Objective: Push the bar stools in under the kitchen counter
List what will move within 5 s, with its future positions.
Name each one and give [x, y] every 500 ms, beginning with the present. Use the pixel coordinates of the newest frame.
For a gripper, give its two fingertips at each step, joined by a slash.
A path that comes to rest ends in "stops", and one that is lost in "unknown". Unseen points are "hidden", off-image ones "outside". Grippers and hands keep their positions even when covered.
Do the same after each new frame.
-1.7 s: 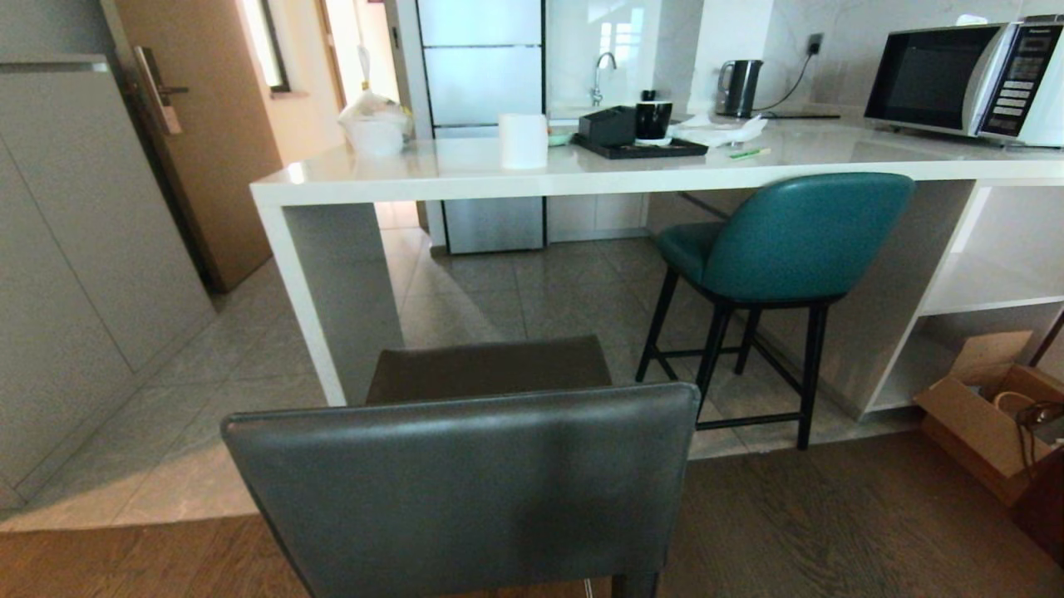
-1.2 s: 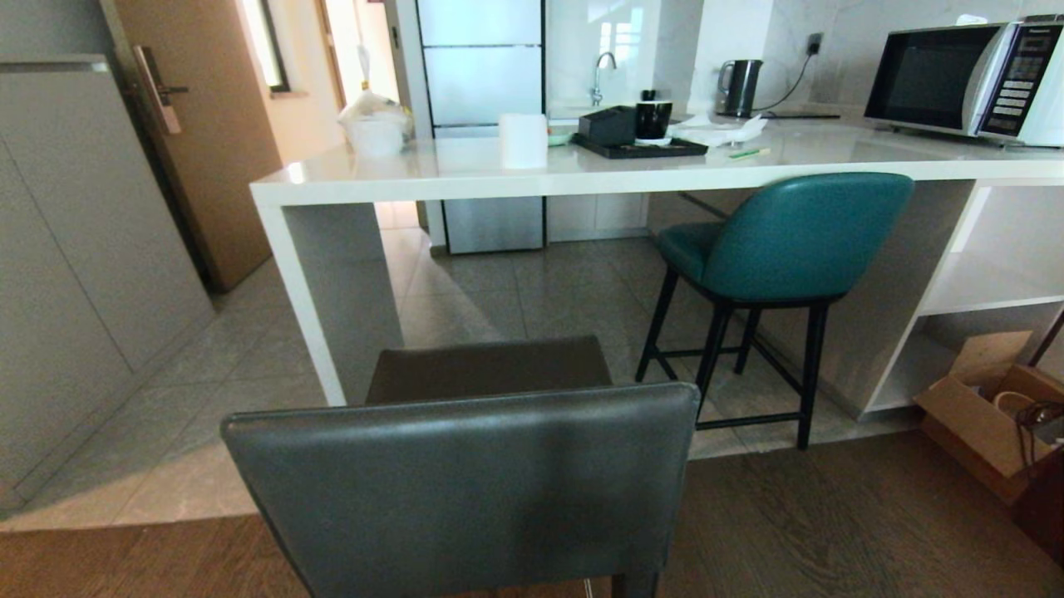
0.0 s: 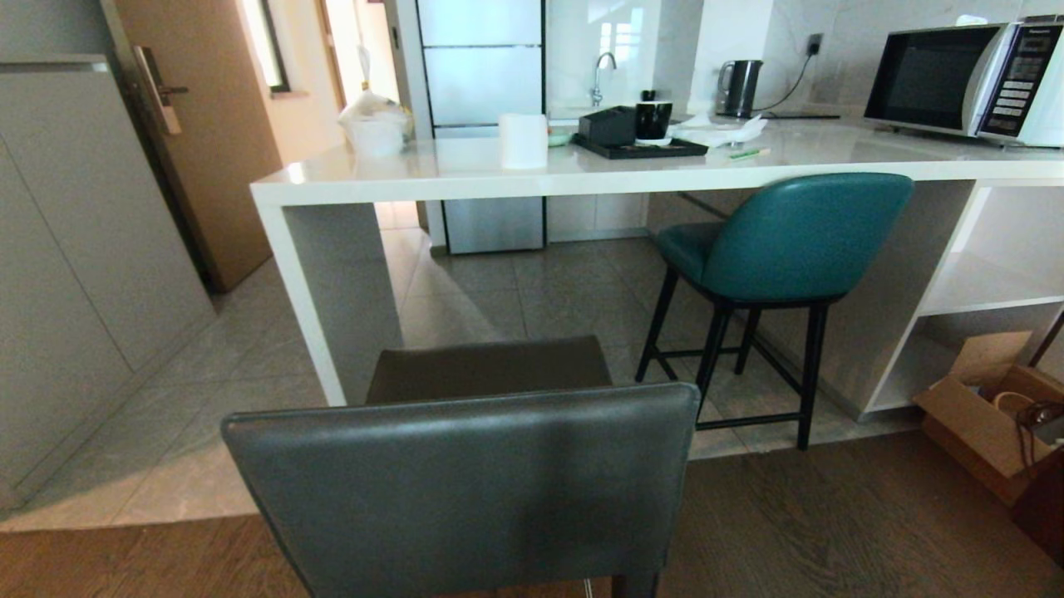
teal bar stool: [773, 286] [773, 286] [773, 286] [769, 286] [751, 289] [717, 290] [681, 291] [645, 291] [610, 291] [573, 292] [562, 292]

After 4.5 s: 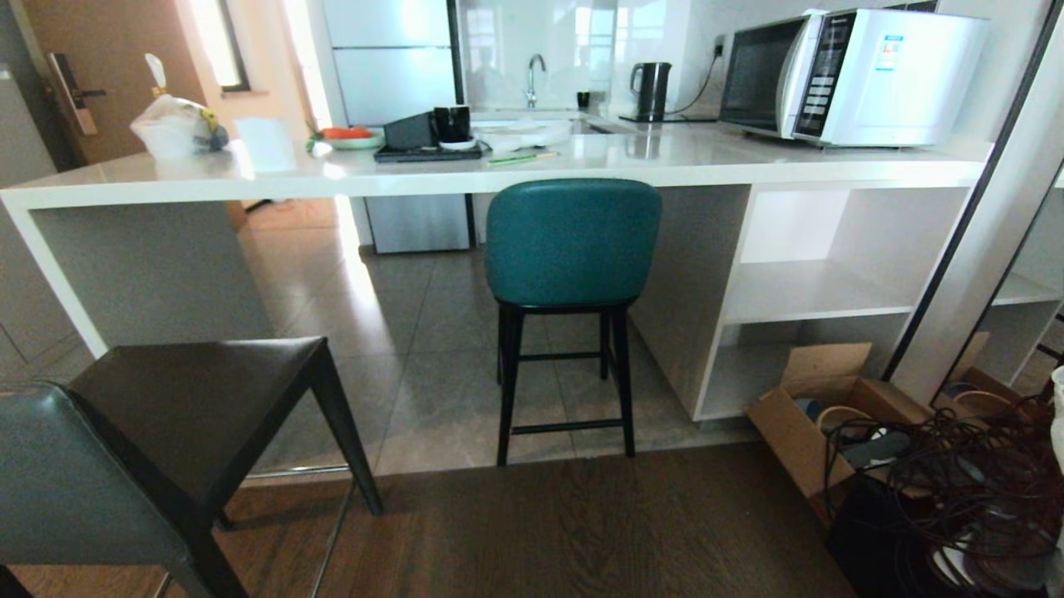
teal bar stool: [570, 292] [562, 294] [562, 312] [561, 320] [560, 327] [565, 345] [570, 363] [573, 377] [575, 390] [531, 390] [516, 401]

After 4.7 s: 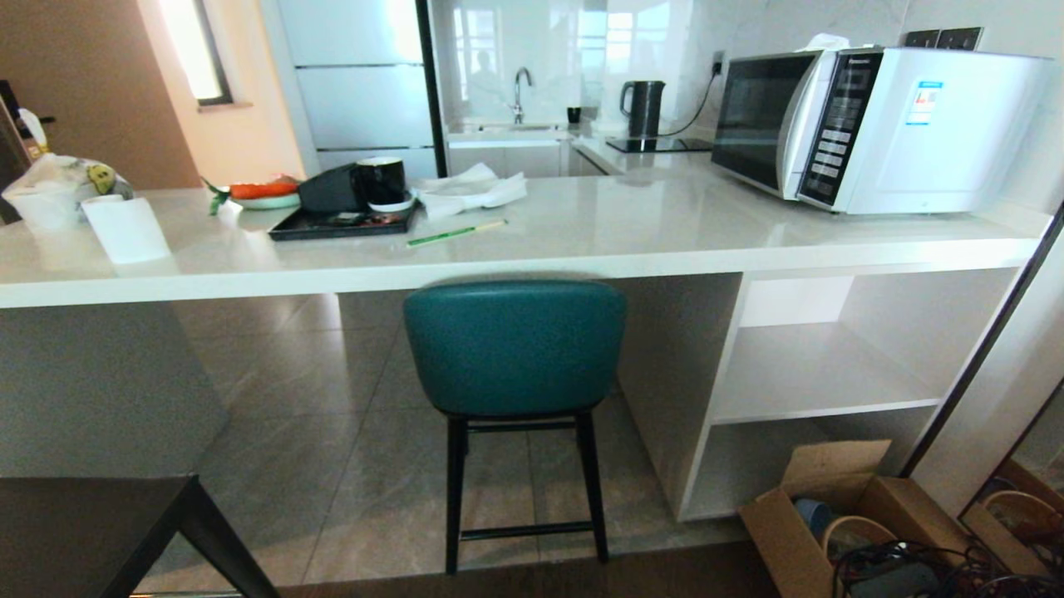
teal bar stool: [517, 390] [515, 407] [514, 423] [512, 464] [512, 495] stops
robot's left gripper: outside outside outside outside outside outside outside outside [115, 541]/[117, 542] [270, 520]/[272, 520] [315, 472]/[317, 472]
robot's right gripper: outside outside outside outside outside outside outside outside [1044, 505]/[1047, 504] [839, 551]/[841, 550] [743, 503]/[745, 502]

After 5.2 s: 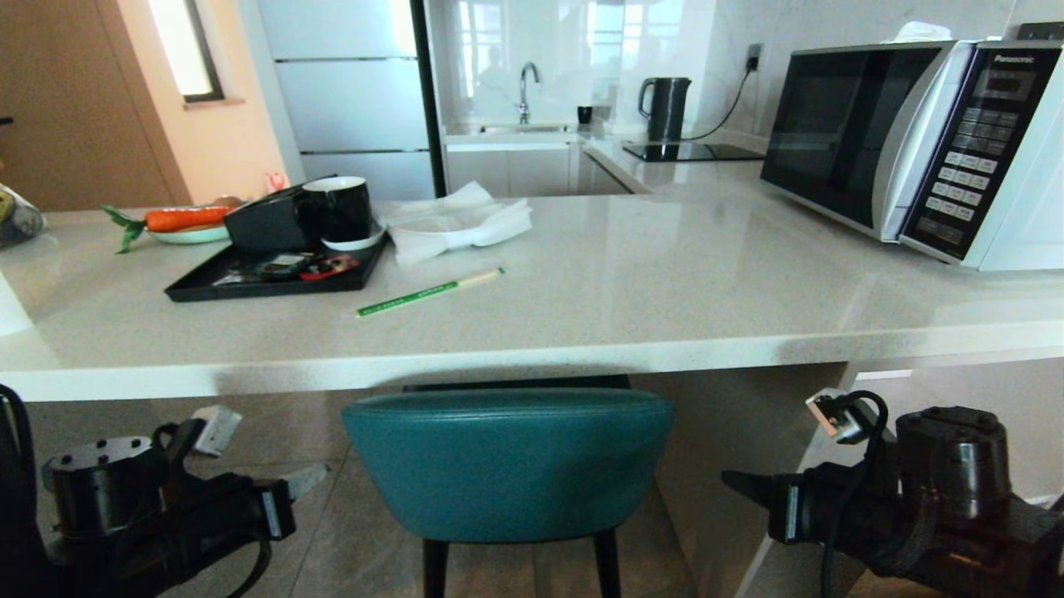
teal bar stool: [512, 495] [512, 495] [512, 495] [512, 495] [512, 495] [511, 488] [510, 466] [509, 440] [508, 438] stops
robot's left gripper: [326, 460]/[328, 460] [352, 443]/[353, 443] [364, 416]/[365, 415] [356, 460]/[358, 460] [360, 468]/[362, 468] [359, 467]/[361, 467] [362, 468]/[363, 468] [353, 431]/[355, 431] [345, 363]/[346, 363] [356, 349]/[358, 349] [358, 335]/[360, 335]
robot's right gripper: [726, 465]/[728, 465] [704, 456]/[706, 456] [677, 427]/[679, 428] [674, 463]/[676, 464] [675, 460]/[677, 460] [669, 461]/[671, 461] [668, 463]/[670, 463] [677, 448]/[679, 449] [685, 389]/[687, 389] [678, 358]/[680, 358] [662, 338]/[664, 338]

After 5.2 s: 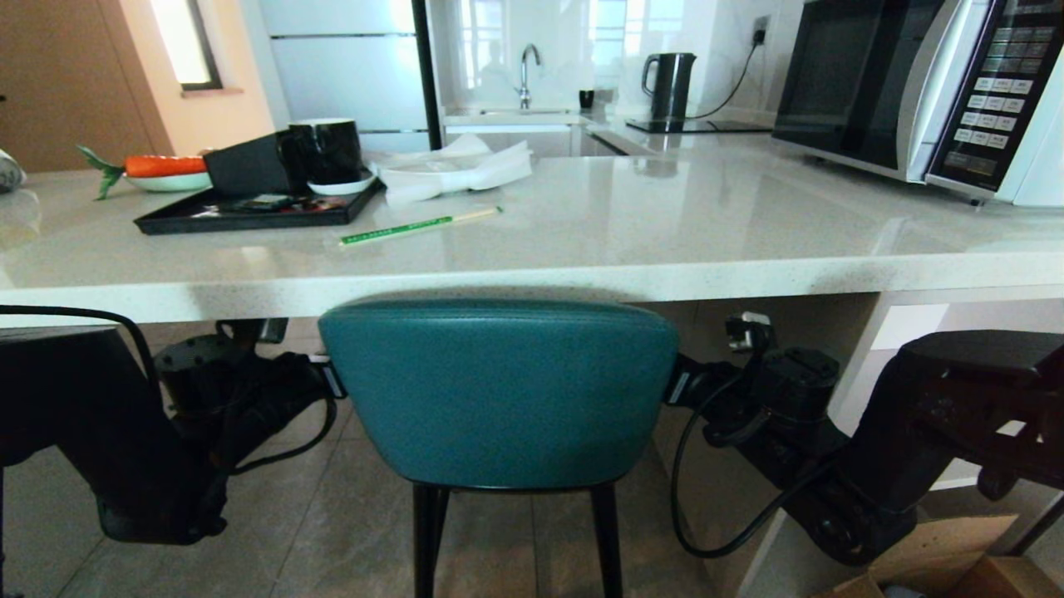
teal bar stool: [504, 429] [505, 437] [507, 446] [510, 453] [510, 453] [511, 453] [514, 451] [515, 450] [513, 448] [512, 444] [514, 437]
robot's left gripper: [360, 333]/[361, 333] [388, 369]/[389, 369] [389, 376]/[390, 376] [388, 408]/[390, 409] [387, 411]/[389, 412] [388, 404]/[390, 405] [387, 401]/[390, 402] [390, 402]/[392, 402] [388, 402]/[390, 403] [388, 404]/[390, 404] [404, 395]/[406, 395]
robot's right gripper: [656, 342]/[658, 342] [641, 362]/[642, 362] [638, 376]/[640, 376] [646, 382]/[648, 382] [646, 381]/[648, 381] [645, 378]/[647, 378] [647, 376]/[649, 376] [647, 376]/[649, 376] [643, 378]/[645, 378] [642, 375]/[644, 375] [629, 356]/[631, 356]

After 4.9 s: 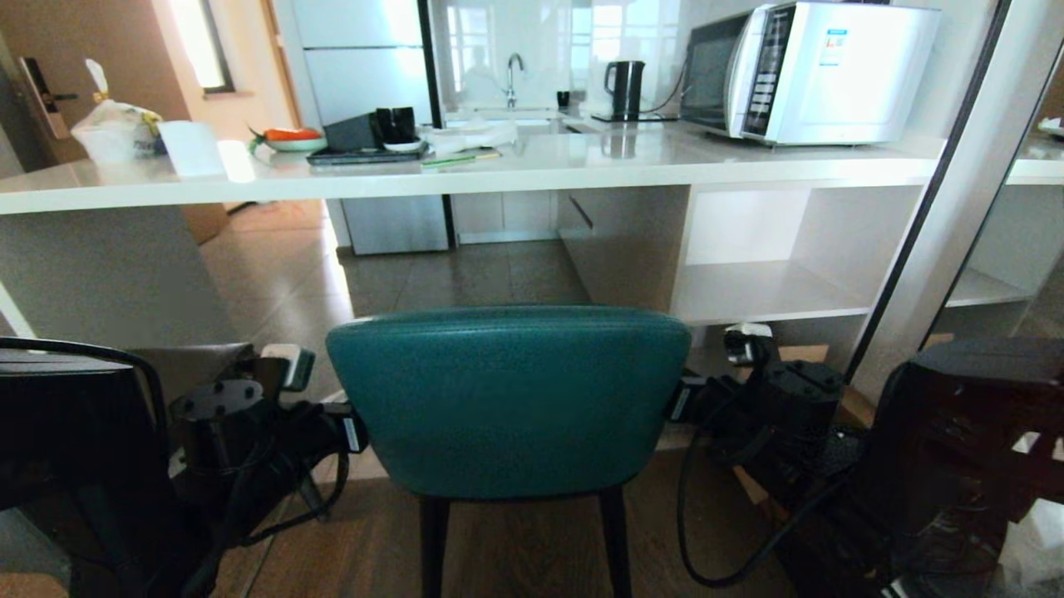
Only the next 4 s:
robot's left gripper: [400, 396]/[402, 397] [405, 396]/[407, 397] [398, 394]/[400, 394] [387, 391]/[389, 391] [359, 384]/[361, 384] [374, 386]/[376, 386] [290, 375]/[293, 375] [213, 308]/[216, 308] outside
robot's right gripper: [631, 362]/[633, 361] [627, 357]/[629, 357] [632, 360]/[633, 360] [673, 337]/[675, 337] [689, 336]/[691, 336] [687, 344]/[689, 344] [746, 330]/[749, 330] [806, 310]/[809, 310] [1018, 296]/[1021, 296]

